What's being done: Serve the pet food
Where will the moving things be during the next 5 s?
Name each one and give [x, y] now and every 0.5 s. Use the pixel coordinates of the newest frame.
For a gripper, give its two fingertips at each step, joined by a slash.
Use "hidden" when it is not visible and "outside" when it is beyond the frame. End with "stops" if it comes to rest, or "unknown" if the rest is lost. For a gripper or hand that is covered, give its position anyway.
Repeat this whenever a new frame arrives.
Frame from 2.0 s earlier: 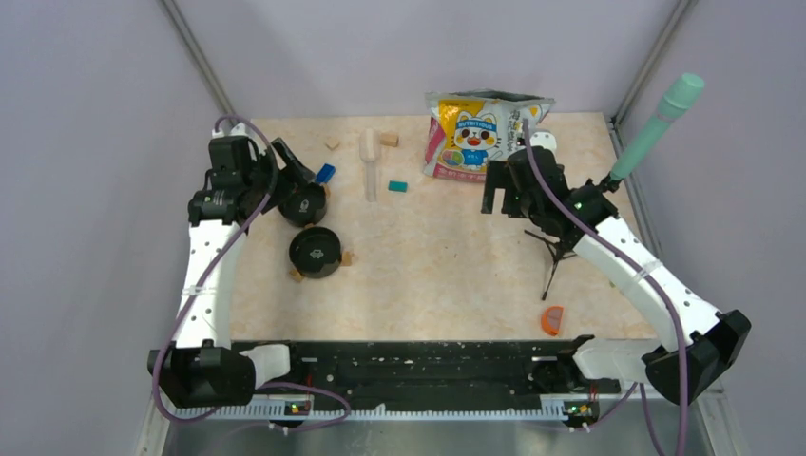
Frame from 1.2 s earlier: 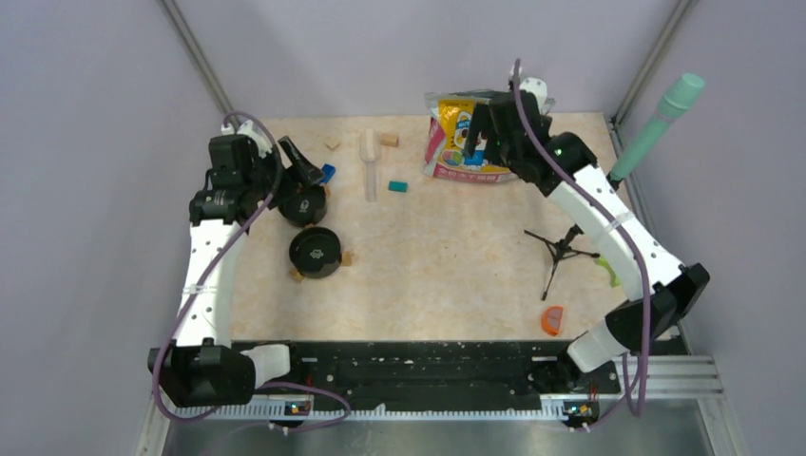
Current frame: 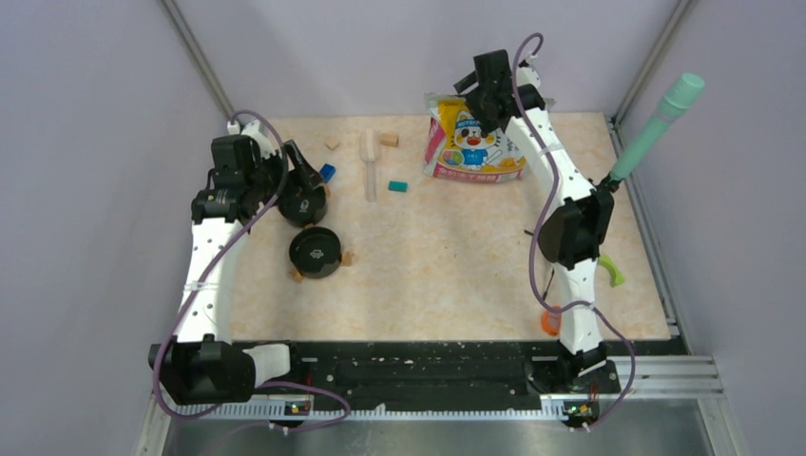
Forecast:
colorful pet food bag: [482, 137] [480, 143] [473, 170] [471, 222] [473, 245] [475, 241] [475, 240] [475, 236] [477, 224] [494, 193] [486, 201]
robot's left gripper: [295, 190]/[322, 178] [296, 193]/[323, 180] [310, 188]/[333, 174] [350, 166]/[372, 155] [389, 173]/[412, 164] [433, 186]/[458, 182] [466, 183]/[495, 184] [481, 196]/[482, 196] [436, 178]/[436, 178] [456, 163]/[456, 163] [429, 192]/[429, 192]
robot's right gripper: [461, 92]/[479, 120] [466, 106]/[467, 107] [473, 143]/[474, 144] [476, 206]/[478, 206] [462, 202]/[501, 197] [497, 183]/[532, 185] [494, 197]/[521, 200] [506, 205]/[508, 206] [526, 189]/[528, 189] [526, 138]/[528, 138] [478, 170]/[510, 166]

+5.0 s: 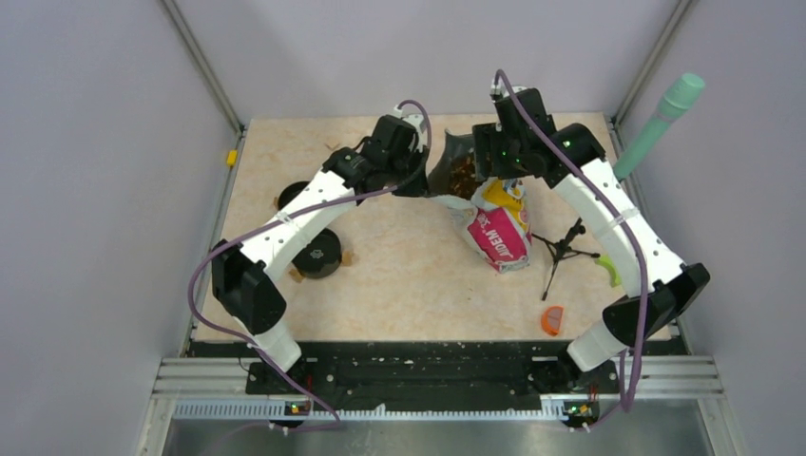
clear plastic scoop: [370, 159] [370, 159] [370, 159] [370, 159] [370, 159] [370, 159] [370, 159] hidden [368, 173] [370, 185] [374, 207]
robot's left gripper: [429, 191]/[429, 191] [427, 190]/[427, 190] [418, 181]/[418, 181] [378, 157]/[411, 153] [333, 180]/[367, 177] [333, 198]/[366, 191] [348, 187]/[378, 180] [357, 191]/[382, 187] [366, 187]/[373, 186] [368, 221]/[377, 220] [365, 233]/[394, 229]
robot's right gripper: [478, 172]/[511, 167] [488, 158]/[503, 154] [480, 171]/[482, 170] [484, 171]/[486, 171] stops

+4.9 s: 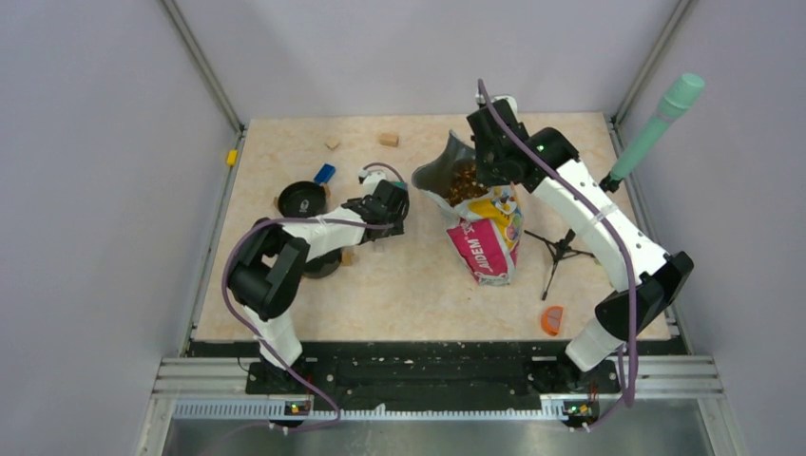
colorful pet food bag: [475, 208] [475, 208] [475, 210] [475, 213] [475, 213] [476, 218] [476, 217] [476, 217] [476, 218] [464, 238] [451, 249]
clear plastic scoop: [374, 207] [377, 207] [378, 201] [377, 200] [374, 199] [392, 171] [389, 202] [402, 173] [426, 185] [419, 216] [413, 237]
robot's left gripper: [365, 231]/[393, 227] [363, 234]/[394, 232] [374, 232]/[397, 231] [371, 231]/[394, 228] [377, 231]/[384, 230] [379, 208]/[388, 209] [368, 232]/[376, 235] [347, 178]/[357, 183] [393, 212]/[399, 219] [384, 230]/[390, 236] [372, 256]/[379, 262]
robot's right gripper: [486, 176]/[487, 176] [484, 179]/[486, 179] [483, 185]/[485, 185] [486, 187]/[487, 187] [486, 188]/[487, 188] [491, 188]/[493, 188] [487, 191]/[489, 190] [488, 190]/[490, 189] [487, 187]/[489, 187] [459, 207]/[460, 206] [448, 213]/[450, 212]

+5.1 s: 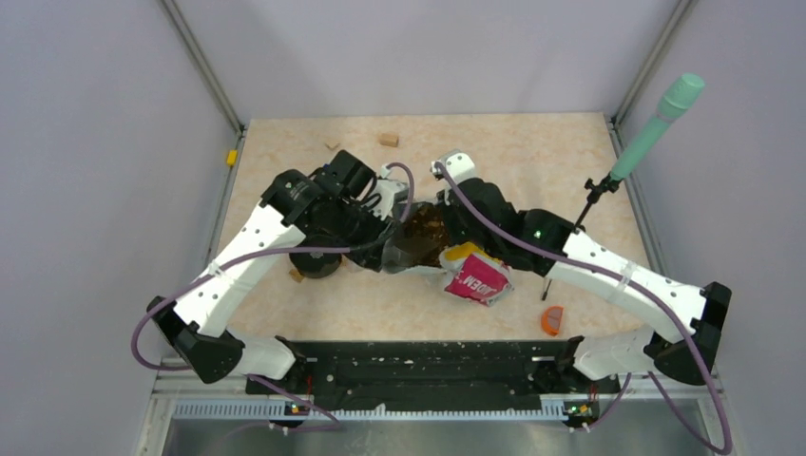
colorful pet food bag: [450, 251] [443, 260] [452, 251] [466, 238] [467, 238] stops
clear plastic scoop: [412, 241] [398, 262] [415, 245] [433, 220] [436, 220] [440, 227] [435, 230] [431, 230] [443, 235] stops
robot's left gripper: [372, 264]/[379, 269] [373, 288]/[380, 292] [397, 267]/[404, 271] [418, 236]/[425, 241] [410, 237]/[416, 243] [405, 237]/[412, 243] [400, 252]/[406, 259] [385, 246]/[392, 254] [406, 249]/[412, 256] stops
robot's right gripper: [445, 217]/[446, 216] [434, 223]/[435, 222] [443, 214]/[445, 213] [468, 200]/[470, 199] [478, 206]/[480, 205] stops

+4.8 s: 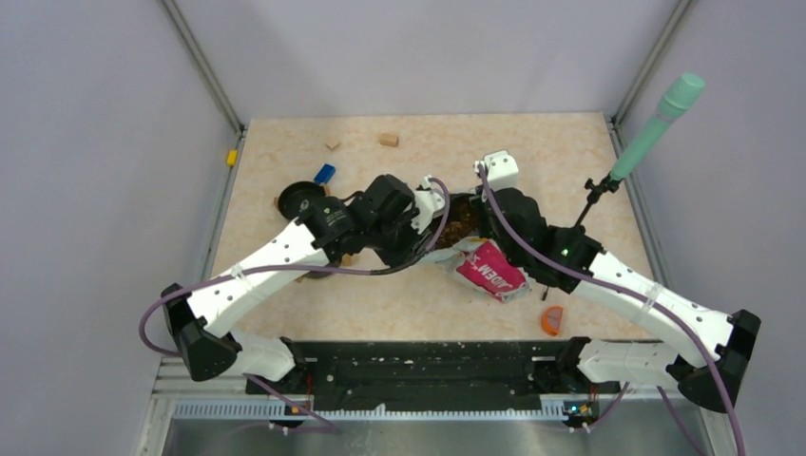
clear plastic scoop: [447, 233] [447, 228] [443, 230] [443, 228] [432, 232] [426, 232] [419, 230] [399, 223] [356, 208] [320, 201] [310, 207]
robot's left gripper: [406, 254]/[412, 261] [406, 247]/[412, 254] [403, 250]/[409, 258] [403, 248]/[410, 256] [394, 254]/[401, 261] [388, 256]/[395, 264] [380, 254]/[386, 263] [361, 253]/[368, 261] [330, 246]/[340, 251] [308, 247]/[319, 248] [296, 245]/[306, 242]

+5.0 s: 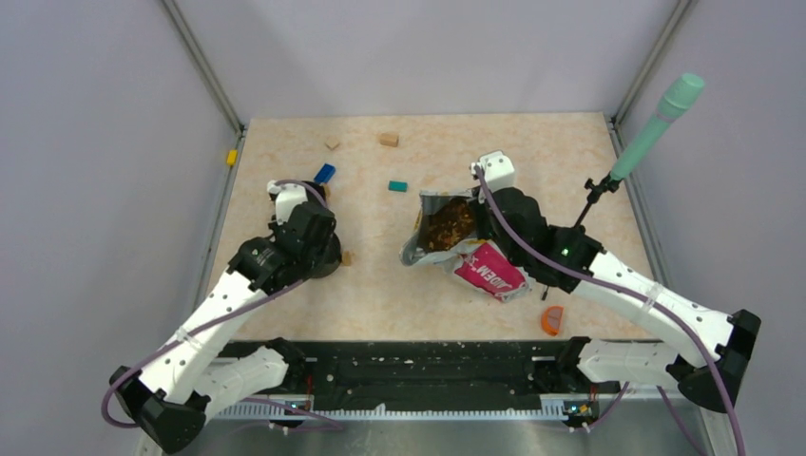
robot's left gripper: [296, 244]/[306, 242] [299, 243]/[308, 241] [302, 237]/[311, 234] [305, 230]/[314, 226] [305, 224]/[313, 220] [307, 220]/[314, 214] [307, 215]/[312, 208] [311, 210]/[315, 202] [312, 206]/[315, 197] [314, 209]/[317, 200] [310, 213]/[313, 204]

